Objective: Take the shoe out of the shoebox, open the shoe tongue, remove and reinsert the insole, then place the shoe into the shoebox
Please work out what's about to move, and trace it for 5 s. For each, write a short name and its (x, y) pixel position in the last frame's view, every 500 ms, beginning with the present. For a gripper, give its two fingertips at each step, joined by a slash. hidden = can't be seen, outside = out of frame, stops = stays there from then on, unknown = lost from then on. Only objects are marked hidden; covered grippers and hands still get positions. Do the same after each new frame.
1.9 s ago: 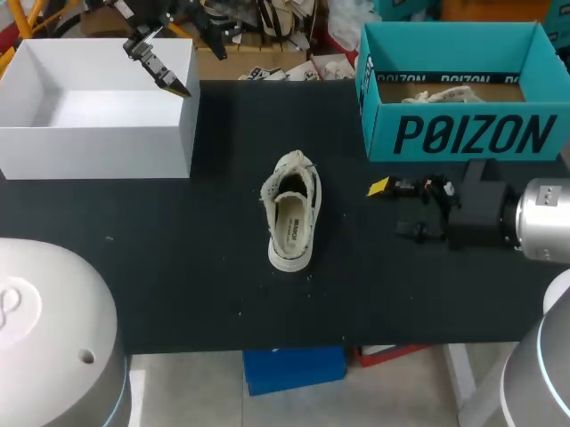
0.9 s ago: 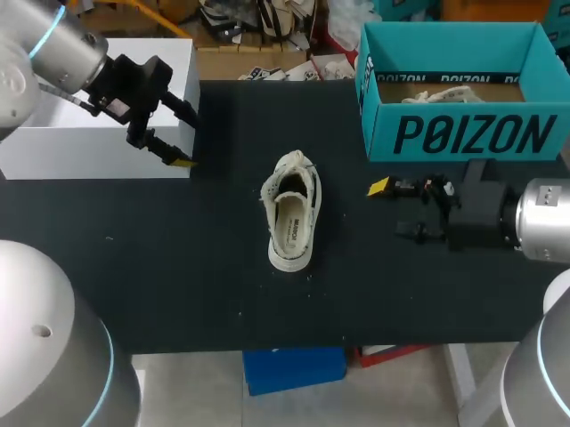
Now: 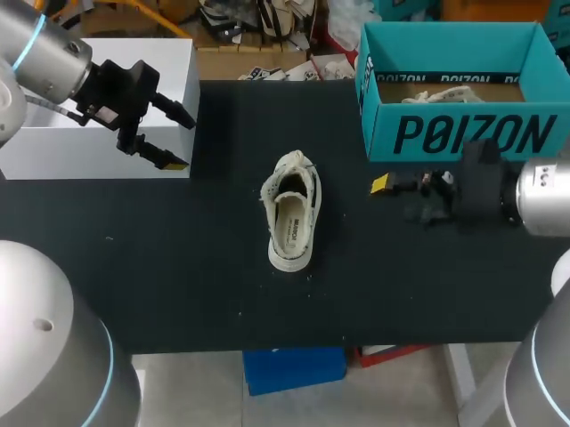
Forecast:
white and black canvas shoe: (291, 211) (291, 211) (291, 211) (291, 211) (291, 211) (291, 211) (292, 211) (294, 212) (299, 210) (320, 191) (347, 163)
robot's right gripper: (374, 188)/(400, 212) (349, 174)/(385, 185) (329, 168)/(371, 166) (302, 176)/(344, 172) (304, 190)/(339, 183) (309, 199)/(343, 193) (304, 214)/(338, 208) (314, 214)/(321, 213) (314, 208)/(315, 208) (333, 186)/(334, 186) (363, 143)/(363, 142)

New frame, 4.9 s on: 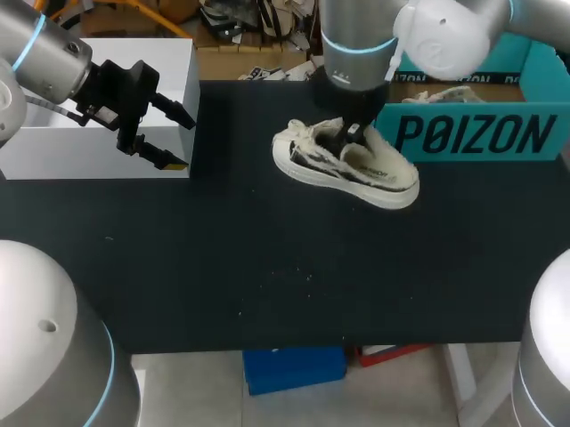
white and black canvas shoe: (345, 165) (358, 156) (389, 132) (433, 100) (436, 92) (451, 83) (461, 70) (461, 58) (461, 46) (457, 47) (451, 59)
robot's right gripper: (358, 152)/(358, 151) (367, 138)/(367, 137) (385, 125)/(385, 124) (429, 81)/(428, 80) (432, 76)/(432, 75) (445, 67)/(445, 66) (476, 40)/(476, 39) (471, 27)/(471, 26) (460, 24)/(460, 23) (456, 31)/(456, 30) (450, 48)/(450, 47)

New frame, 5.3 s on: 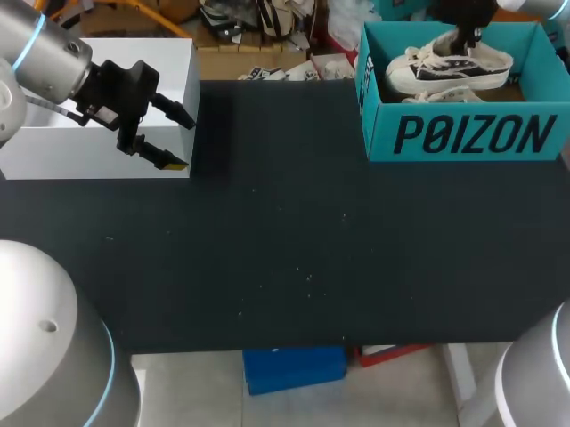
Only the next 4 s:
white and black canvas shoe: (449, 68) (445, 78) (444, 81) (443, 79) (441, 79) stops
robot's right gripper: (448, 57)/(448, 57) (444, 68)/(444, 68) (441, 72)/(441, 72) (442, 68)/(442, 68) (440, 69)/(440, 68) (438, 72)/(438, 71) (440, 77)/(438, 59) (446, 62)/(444, 43) (449, 38)/(450, 34)

